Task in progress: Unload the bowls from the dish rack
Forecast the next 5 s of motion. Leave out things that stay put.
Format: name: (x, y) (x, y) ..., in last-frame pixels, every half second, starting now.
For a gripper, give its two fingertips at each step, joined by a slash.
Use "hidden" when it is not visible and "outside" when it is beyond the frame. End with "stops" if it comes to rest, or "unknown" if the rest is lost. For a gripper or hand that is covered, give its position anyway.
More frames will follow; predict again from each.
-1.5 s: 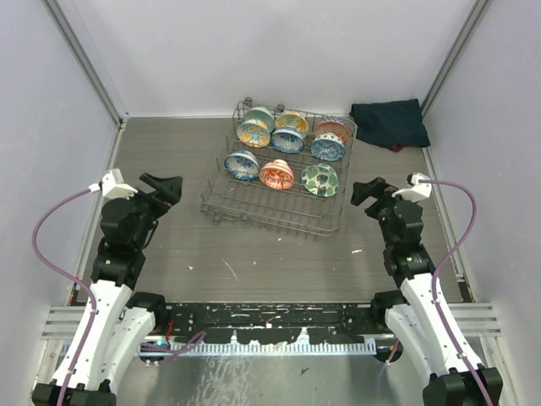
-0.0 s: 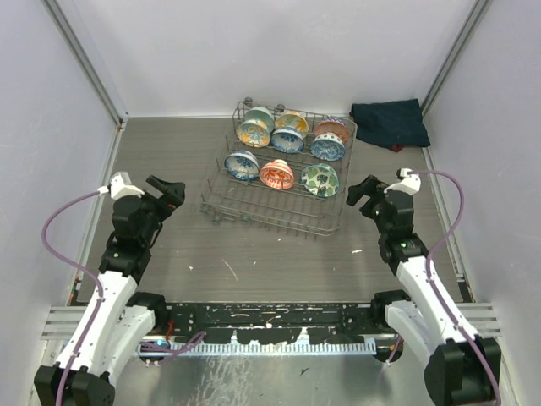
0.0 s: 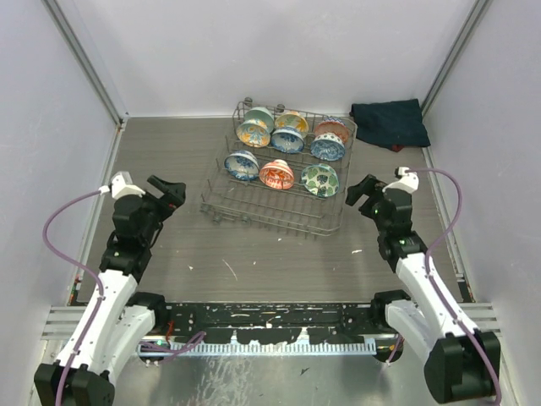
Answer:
wire dish rack: (280, 173) (280, 173) (280, 173) (280, 173) (280, 173) (280, 173) (280, 173) (278, 173) (273, 174) (265, 177) (258, 181)
orange and white bowl: (276, 175) (276, 175) (276, 175) (276, 175) (276, 175) (276, 175) (276, 175) (275, 176) (271, 178) (262, 181) (254, 185)
blue floral bowl: (242, 166) (242, 166) (242, 166) (242, 166) (242, 166) (242, 166) (242, 166) (240, 167) (235, 170) (226, 175) (217, 180)
green leaf-patterned bowl: (320, 180) (320, 180) (320, 180) (320, 180) (320, 180) (320, 180) (320, 180) (318, 180) (314, 180) (305, 182) (298, 186)
robot's left gripper: (163, 199)/(182, 183) (171, 197)/(192, 184) (180, 197)/(203, 185) (183, 197)/(207, 187) (187, 200)/(210, 190) (194, 199)/(211, 192) (200, 195)/(205, 193) (201, 195)/(204, 194) (194, 201)/(197, 200) (184, 205)/(188, 204) (178, 210)/(181, 208)
robot's right gripper: (350, 189)/(373, 199) (348, 193)/(366, 201) (341, 200)/(357, 206) (341, 204)/(351, 207) (342, 204)/(346, 205) (342, 204)/(345, 205) (343, 204)/(346, 205) (342, 204)/(345, 205) (337, 204)/(340, 205) (329, 204)/(331, 205) (323, 207)/(325, 207)

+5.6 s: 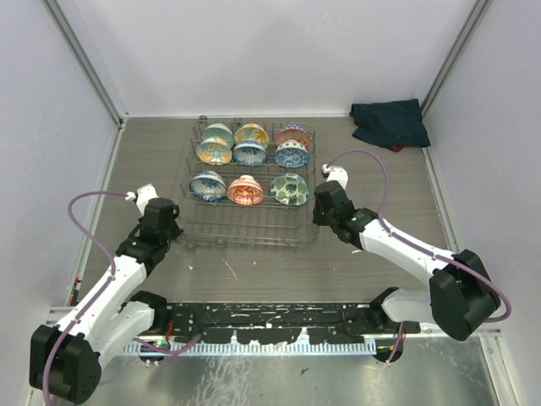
wire dish rack: (250, 186) (249, 194) (249, 201) (249, 203) (251, 204) (255, 205) stops
orange and white bowl: (245, 190) (244, 198) (245, 205) (244, 207) (246, 208) (250, 208) stops
blue floral bowl: (208, 186) (206, 193) (206, 199) (206, 201) (208, 201) (212, 201) stops
green leaf-patterned bowl: (289, 189) (288, 198) (290, 206) (290, 208) (292, 209) (296, 210) stops
robot's left gripper: (168, 223)/(172, 222) (165, 231)/(168, 229) (165, 237)/(169, 236) (165, 240)/(168, 239) (166, 240)/(170, 238) (172, 239)/(175, 237) (174, 238)/(177, 237) (167, 236)/(183, 226) (153, 220)/(177, 205) (163, 202)/(188, 187) (155, 200)/(181, 186)
robot's right gripper: (314, 212)/(317, 212) (313, 223)/(316, 223) (315, 232)/(318, 232) (315, 234)/(318, 234) (317, 235)/(320, 236) (322, 237)/(325, 237) (324, 238)/(327, 238) (321, 239)/(339, 239) (316, 213)/(337, 212) (274, 202)/(291, 194) (255, 204)/(269, 192)

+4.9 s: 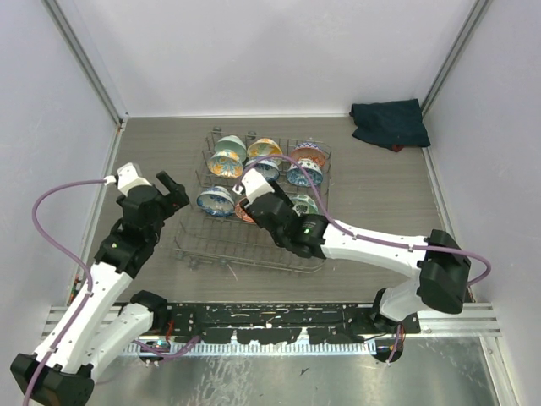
orange and white bowl: (254, 208) hidden (254, 208) (254, 207) (254, 206) (254, 204) (254, 199) (258, 192) (273, 175) (329, 133) (353, 135)
robot's right gripper: (259, 205)/(273, 193) (250, 209)/(259, 198) (253, 206)/(259, 199) (257, 202)/(259, 198) (261, 200)/(262, 198) (264, 197)/(265, 196) (264, 189)/(266, 188) (280, 178)/(282, 177) (285, 176)/(286, 175) (347, 136)/(349, 136) (367, 148)/(368, 148)

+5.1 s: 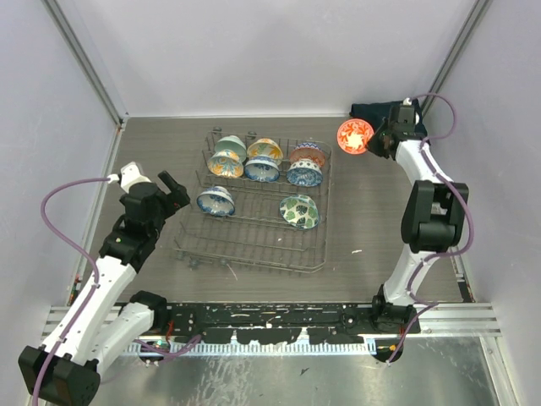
orange and white bowl: (355, 136) (348, 131) (345, 141) (345, 140) (345, 140) (346, 140) (346, 140) (346, 140) hidden (346, 140) (346, 140)
robot's left gripper: (157, 201)/(182, 187) (158, 201)/(183, 186) (159, 200)/(184, 185) (159, 200)/(184, 185) (157, 198)/(181, 184) (166, 198)/(190, 185) (180, 180)/(204, 171) (189, 186)/(213, 180) (164, 184)/(189, 173) (154, 191)/(179, 176) (150, 194)/(174, 178)
robot's right gripper: (366, 147)/(367, 148) (359, 142)/(360, 143) (356, 152)/(357, 153) (352, 150)/(358, 156) (355, 134)/(367, 145) (356, 124)/(370, 135) (331, 114)/(350, 119) (305, 121)/(326, 121) (246, 182)/(265, 170) (228, 206)/(241, 192) (220, 205)/(229, 195)

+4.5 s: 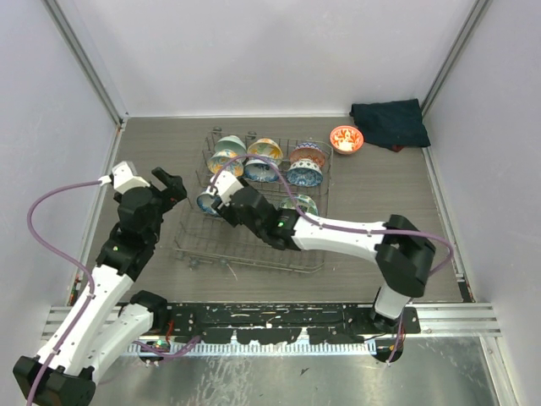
blue floral bowl: (216, 201) (215, 201) (214, 201) (214, 201) (213, 197) (224, 178) (271, 134) (325, 105) (347, 118) (347, 125) (347, 132)
robot's left gripper: (153, 191)/(178, 177) (149, 194)/(174, 178) (139, 199)/(162, 180) stops
robot's right gripper: (227, 206)/(239, 192) (220, 205)/(229, 195) (222, 200)/(226, 196) (227, 193)/(227, 193) (230, 192)/(230, 192) (232, 177)/(232, 177) (294, 119)/(294, 119) (351, 111)/(351, 111) (361, 129)/(361, 129) (361, 136)/(361, 136) (360, 142)/(360, 142)

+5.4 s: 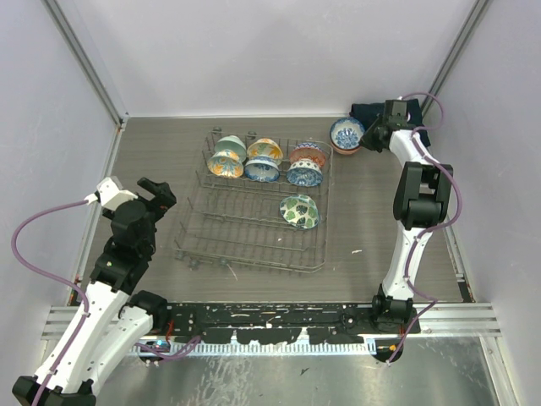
robot's left gripper: (141, 201)/(164, 183) (141, 201)/(164, 183) (141, 201)/(164, 183) (141, 201)/(164, 183) (142, 201)/(165, 183) (142, 200)/(165, 182) (142, 200)/(165, 182) (142, 200)/(166, 182) (143, 200)/(166, 182) (145, 199)/(168, 181) (152, 200)/(177, 184)
robot's right gripper: (360, 144)/(360, 144) (358, 141)/(362, 144) (357, 141)/(361, 144) (357, 140)/(362, 145) (357, 140)/(364, 145) (296, 157)/(308, 154) (292, 196)/(304, 190) (301, 205)/(312, 198) (304, 208)/(314, 202) (302, 203)/(314, 197) (301, 208)/(312, 201)

